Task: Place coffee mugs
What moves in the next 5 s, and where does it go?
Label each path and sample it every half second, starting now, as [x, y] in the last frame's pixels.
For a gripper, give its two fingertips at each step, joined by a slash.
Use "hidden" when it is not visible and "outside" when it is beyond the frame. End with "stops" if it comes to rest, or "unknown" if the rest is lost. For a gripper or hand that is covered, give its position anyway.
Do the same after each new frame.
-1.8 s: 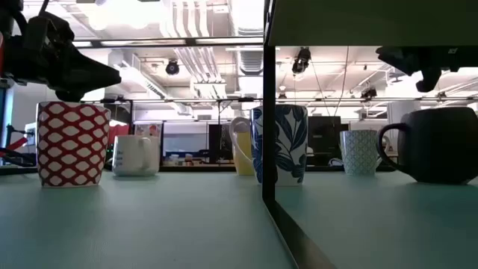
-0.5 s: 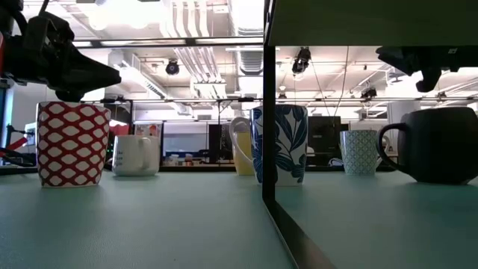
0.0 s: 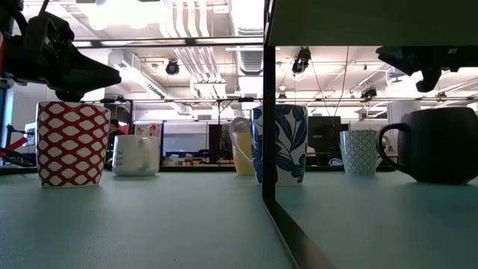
robot's right gripper: [380, 58]/[382, 62] [380, 58]/[382, 62] [380, 58]/[382, 62] [380, 58]/[382, 62] [379, 55]/[380, 59] [381, 36]/[383, 40] [380, 60]/[383, 63] [367, 69]/[374, 73] [345, 78]/[355, 84] [343, 100]/[354, 103] [340, 124]/[350, 126]

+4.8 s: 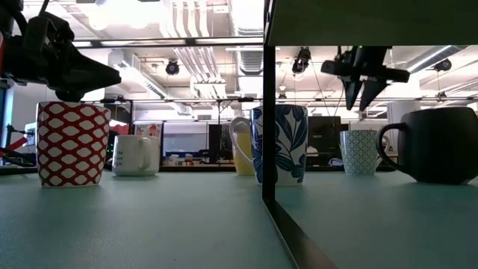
green and white patterned mug: [361, 152] [362, 147] [362, 142] [362, 137] [341, 100] [332, 79] [337, 64] [363, 46] [386, 31] hidden hidden
robot's right gripper: [341, 113]/[351, 115] [338, 141]/[347, 142] [344, 153]/[345, 153] [339, 132]/[340, 132] [319, 86]/[319, 86] [317, 72]/[317, 72] [323, 46]/[323, 47] [351, 18]/[351, 18] outside outside outside

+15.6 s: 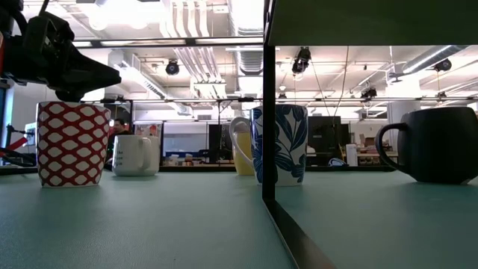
black round mug: [435, 146] [435, 146] [439, 145] [444, 145] [429, 144] [399, 144] [394, 146] [399, 141] [418, 126] [429, 117] hidden
robot's right gripper: [399, 15]/[404, 27] [395, 90]/[406, 96] [423, 115]/[428, 119] [440, 138]/[442, 140] [410, 140]/[410, 140] [345, 130]/[346, 130] [341, 133]/[351, 138] [369, 125]/[374, 132] [377, 137]/[378, 137] [399, 79]/[399, 79] outside

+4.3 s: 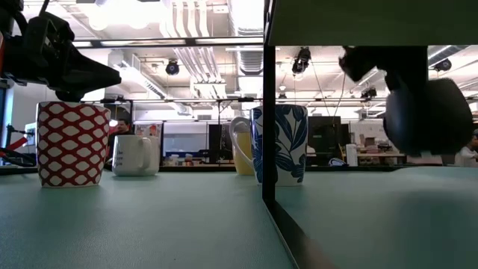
robot's right gripper: [404, 108]/[404, 109] [398, 21]/[398, 22] outside outside stops

